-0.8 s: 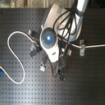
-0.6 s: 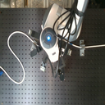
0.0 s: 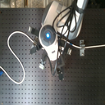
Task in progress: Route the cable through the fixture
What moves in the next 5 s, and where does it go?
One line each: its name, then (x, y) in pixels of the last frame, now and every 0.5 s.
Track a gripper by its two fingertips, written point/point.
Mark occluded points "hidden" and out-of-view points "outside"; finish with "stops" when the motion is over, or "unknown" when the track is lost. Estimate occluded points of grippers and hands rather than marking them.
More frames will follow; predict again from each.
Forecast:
robot's right gripper: (51, 44)/(50, 43) (53, 42)/(53, 41) (57, 42)/(57, 41) (56, 43)/(56, 42) (52, 44)/(53, 43) (51, 43)/(52, 43) (52, 42)/(53, 41) (53, 42)/(54, 41) (55, 42)/(56, 42) (55, 42)/(55, 42) (54, 41)/(55, 41)

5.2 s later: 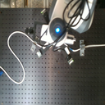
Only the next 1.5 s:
robot's right gripper: (56, 40)/(57, 40) (59, 37)/(59, 37) (57, 36)/(58, 36) (56, 35)/(57, 36)

